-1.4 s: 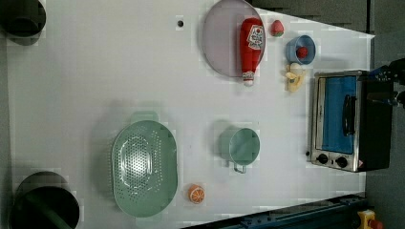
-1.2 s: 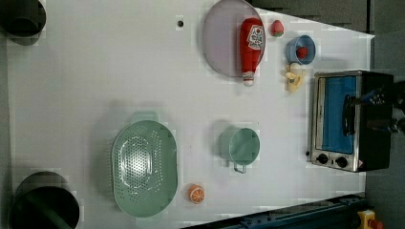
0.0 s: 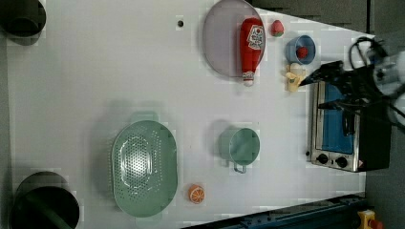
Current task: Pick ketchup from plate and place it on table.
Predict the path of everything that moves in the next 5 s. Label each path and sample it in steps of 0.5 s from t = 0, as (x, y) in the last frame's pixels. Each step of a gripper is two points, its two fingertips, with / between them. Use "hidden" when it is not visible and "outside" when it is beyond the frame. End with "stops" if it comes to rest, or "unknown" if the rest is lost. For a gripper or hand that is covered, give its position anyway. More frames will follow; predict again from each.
red ketchup bottle: (251, 48) (251, 48) (251, 48) (250, 47) (251, 42) (253, 37) (265, 44) (321, 51) (350, 74) (282, 114) (272, 111)
black robot gripper: (299, 85)/(318, 107) (281, 71)/(300, 85) (262, 62)/(281, 72) (248, 56)/(266, 62) (242, 48)/(257, 53) (242, 43)/(256, 47) (255, 49)/(270, 53) (305, 54)/(322, 60) (337, 78)/(355, 85) (276, 118)/(293, 123) (266, 113)/(283, 120)

